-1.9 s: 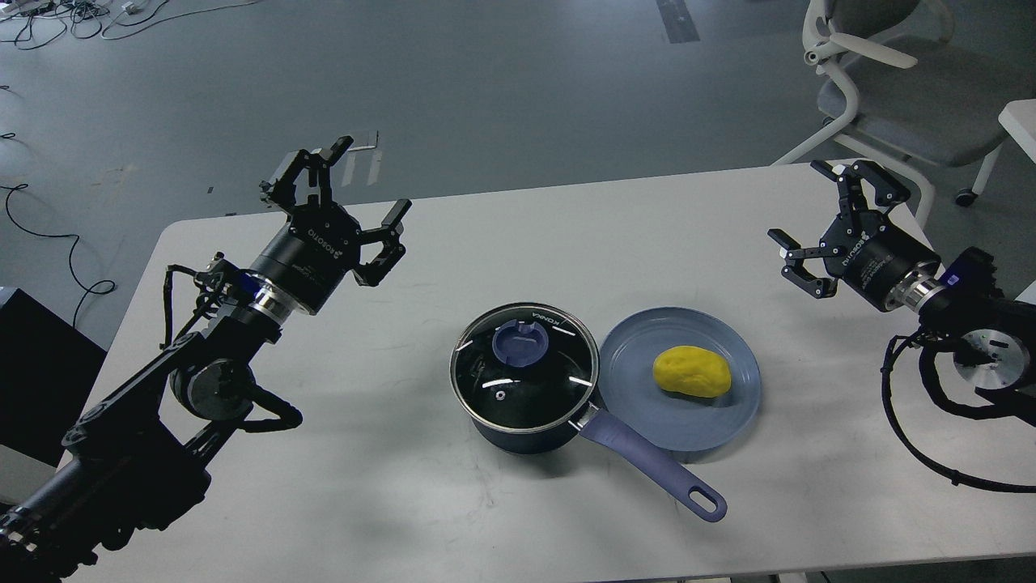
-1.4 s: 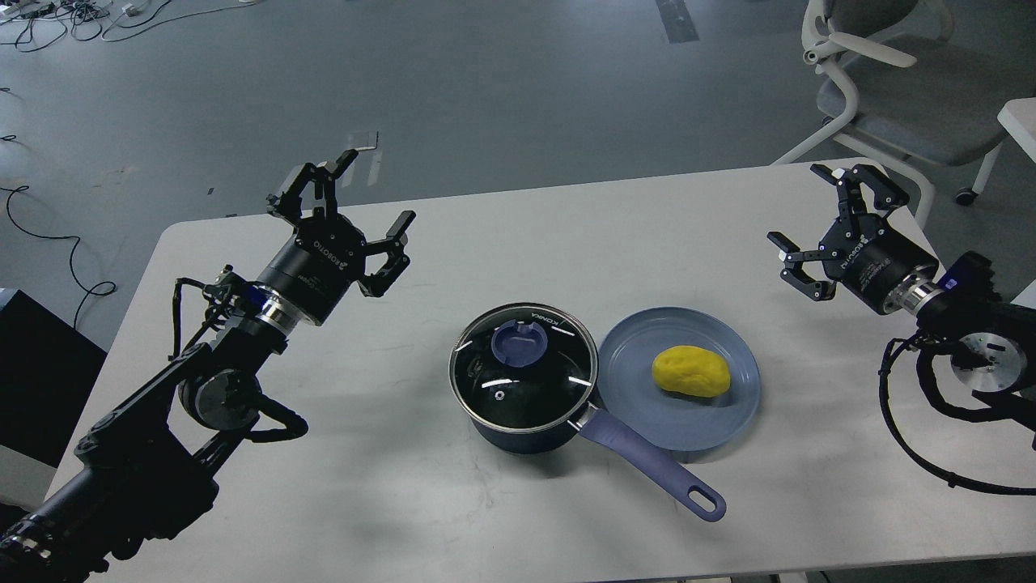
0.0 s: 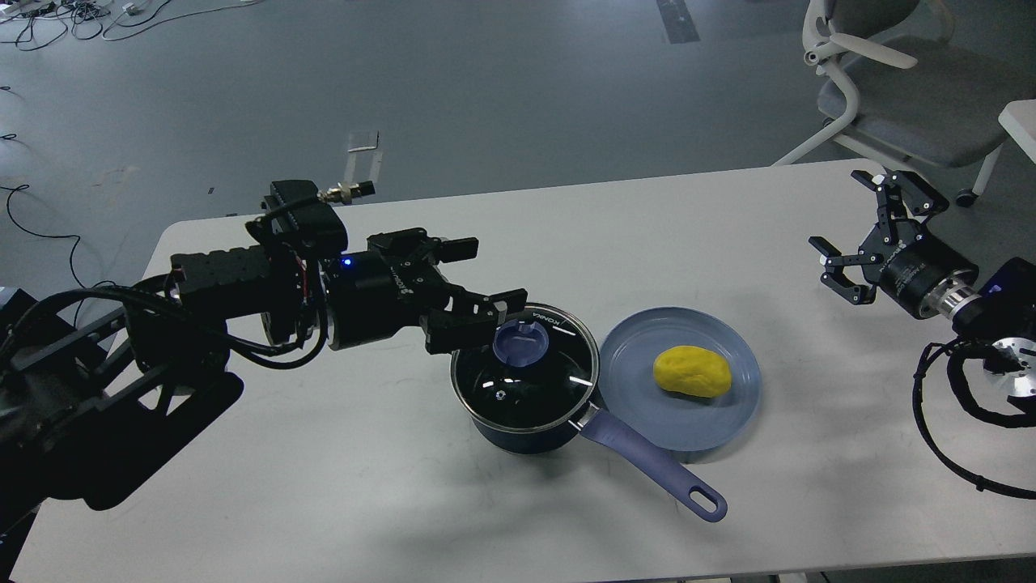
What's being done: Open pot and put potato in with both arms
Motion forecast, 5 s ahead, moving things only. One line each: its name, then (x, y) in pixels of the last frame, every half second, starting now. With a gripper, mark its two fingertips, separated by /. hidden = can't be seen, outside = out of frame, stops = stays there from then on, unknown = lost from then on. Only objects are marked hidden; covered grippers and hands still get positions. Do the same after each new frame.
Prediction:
glass lid with blue knob: (523, 366) (523, 366) (523, 366) (522, 362) (515, 339) (491, 305) (348, 336) (327, 375) (317, 393) stops
robot's left gripper: (531, 322)/(489, 269) (540, 370)/(501, 316) (547, 374)/(509, 326) (550, 376)/(517, 336) (547, 360)/(531, 342) (490, 297)/(473, 274) (367, 335)/(349, 318) (345, 368)/(325, 353) (339, 402)/(298, 376) (322, 360)/(275, 338) (271, 80)/(276, 130)
robot's right gripper: (851, 175)/(809, 237) (843, 183)/(802, 245) (842, 184)/(801, 245) (841, 185)/(800, 246) (841, 185)/(800, 246) (845, 186)/(804, 247) (844, 185)/(803, 246) (843, 186)/(802, 248) (841, 188)/(800, 249) (844, 183)/(804, 245) (788, 129)/(807, 179)

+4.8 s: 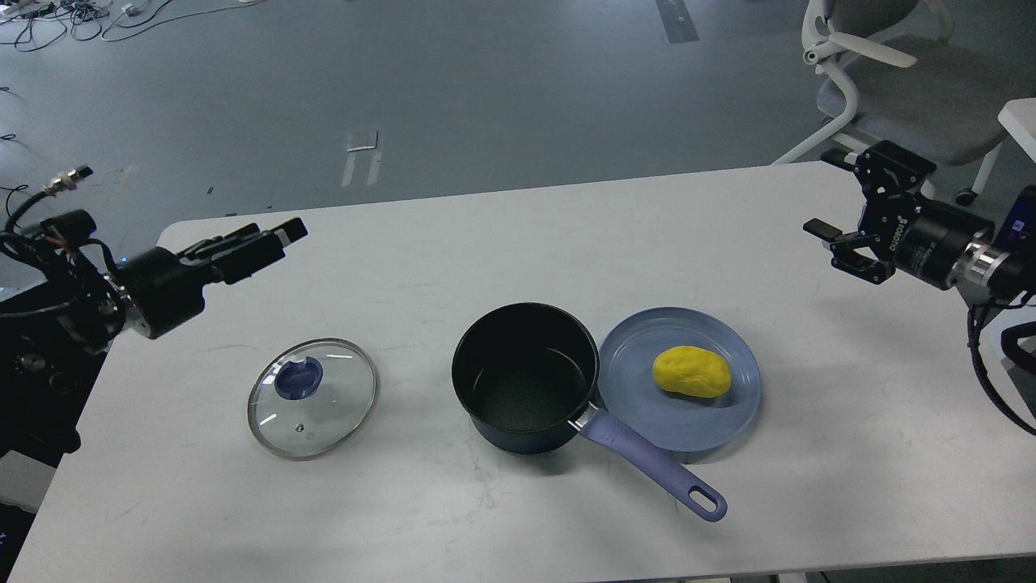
yellow potato: (693, 371) (693, 371) (693, 371) (693, 371) (693, 371) (691, 374) (671, 336) (618, 281) (548, 323) (541, 332) (548, 341)
robot's left gripper: (302, 190)/(270, 204) (237, 21)/(276, 92) (260, 13)/(302, 84) (266, 11)/(309, 83) (267, 12)/(311, 84) (266, 11)/(310, 83) (265, 10)/(309, 83) (266, 1)/(312, 75) stops
robot's right gripper: (818, 145)/(807, 211) (745, 221)/(794, 210) (715, 357)/(748, 309) (701, 378)/(726, 326) (670, 396)/(690, 341) (677, 401)/(688, 370) (677, 370)/(683, 354) (599, 293)/(607, 276) (531, 351)/(538, 333) (528, 347)/(538, 328) (535, 359)/(546, 340)

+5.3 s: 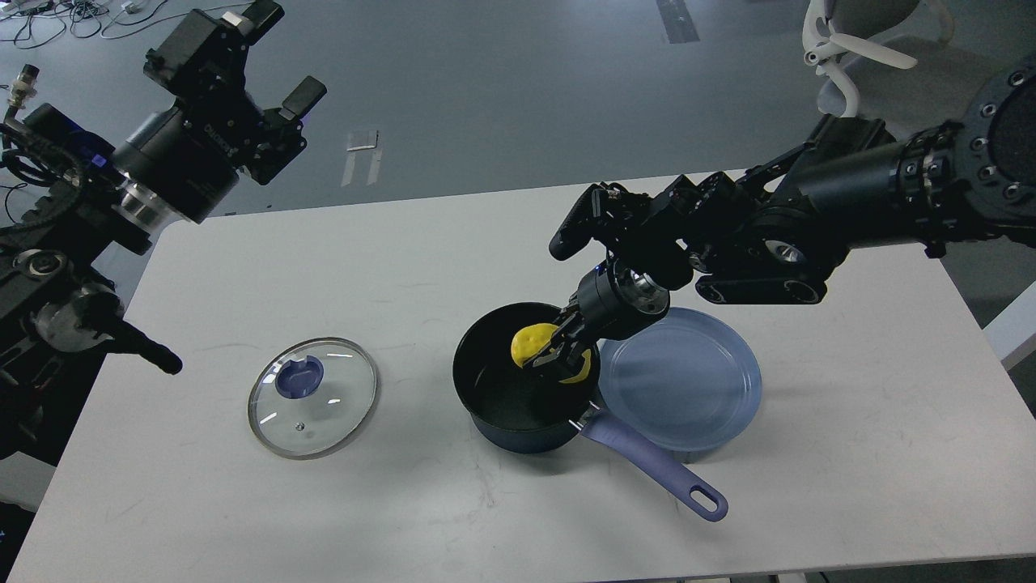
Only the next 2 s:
yellow potato: (550, 351) (532, 370) (493, 366) stops
robot's left gripper: outside/(318, 74) (268, 1)/(316, 76) (272, 5)/(319, 80) (274, 20)/(320, 93) (296, 32)/(343, 104)
robot's right gripper: (535, 374)/(553, 343) (527, 376)/(556, 331) (516, 364)/(547, 318) (570, 199)/(617, 188) (706, 67)/(709, 132)

